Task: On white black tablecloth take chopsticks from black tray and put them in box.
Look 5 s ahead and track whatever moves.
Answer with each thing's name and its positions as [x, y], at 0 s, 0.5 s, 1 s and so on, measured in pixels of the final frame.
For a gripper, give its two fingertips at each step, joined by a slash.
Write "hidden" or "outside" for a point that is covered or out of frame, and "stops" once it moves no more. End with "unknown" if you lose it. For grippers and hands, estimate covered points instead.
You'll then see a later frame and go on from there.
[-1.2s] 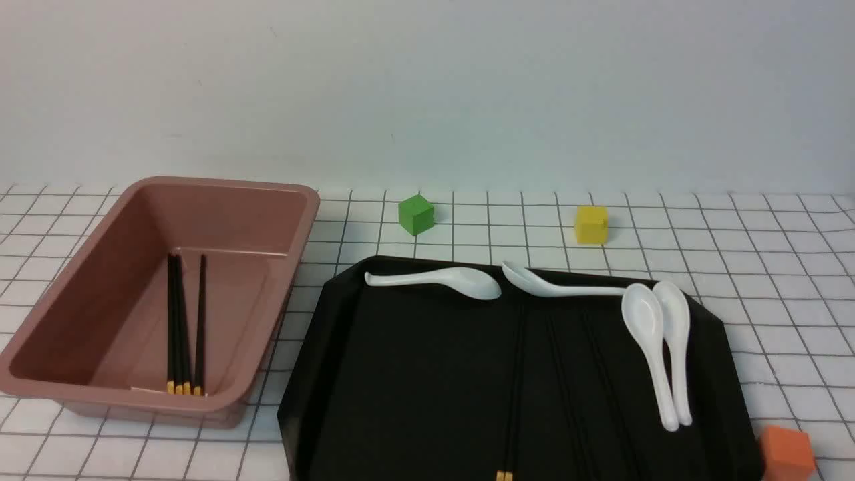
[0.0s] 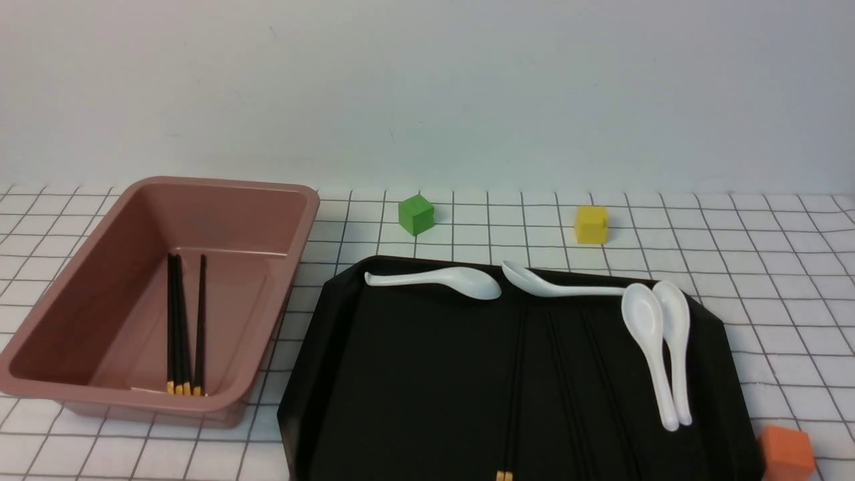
black chopstick with gold tip: [510, 393] [510, 393] [510, 393] [510, 393] [510, 393] [510, 393] [506, 394] [479, 353] [261, 261] [187, 281] [170, 319]
black chopstick with gold tip: [517, 393] [517, 393] [517, 393] [517, 393] [517, 393] [517, 393] [513, 394] [486, 353] [269, 261] [212, 282] [228, 320]
robot's left gripper: outside [53, 451]/[48, 444] outside outside [456, 439]/[494, 441] [507, 448]/[545, 451] [495, 467]/[523, 472] [486, 432]/[502, 435] [224, 263]/[242, 260] [198, 338]/[215, 335] [172, 324]/[192, 323]

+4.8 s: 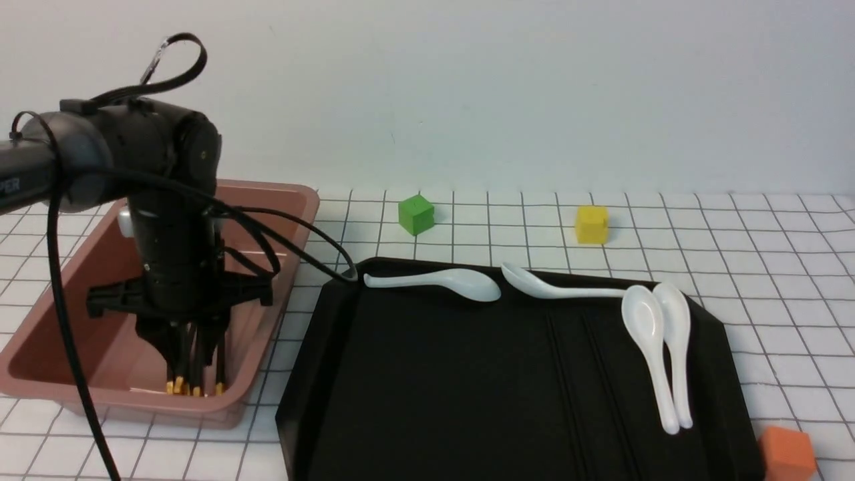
black chopstick with gold tip: [183, 318] [150, 319] stops
robot's left gripper: [175, 358]/[205, 355] [128, 249]/[128, 249] [22, 395]/[22, 395] [50, 402]/[50, 402] [50, 401]/[50, 401] [8, 444]/[8, 444] outside outside stops

